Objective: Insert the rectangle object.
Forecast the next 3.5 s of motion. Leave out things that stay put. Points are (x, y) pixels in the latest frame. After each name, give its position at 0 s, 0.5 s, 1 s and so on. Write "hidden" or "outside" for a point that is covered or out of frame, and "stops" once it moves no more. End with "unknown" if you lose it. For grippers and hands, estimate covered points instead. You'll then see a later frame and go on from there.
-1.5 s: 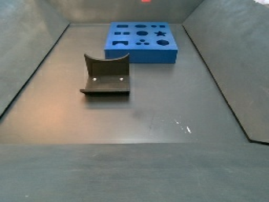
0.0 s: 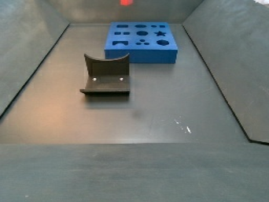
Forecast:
red rectangular block: (127, 3) (128, 5) (128, 7) (126, 10) (123, 12) (121, 13) stops

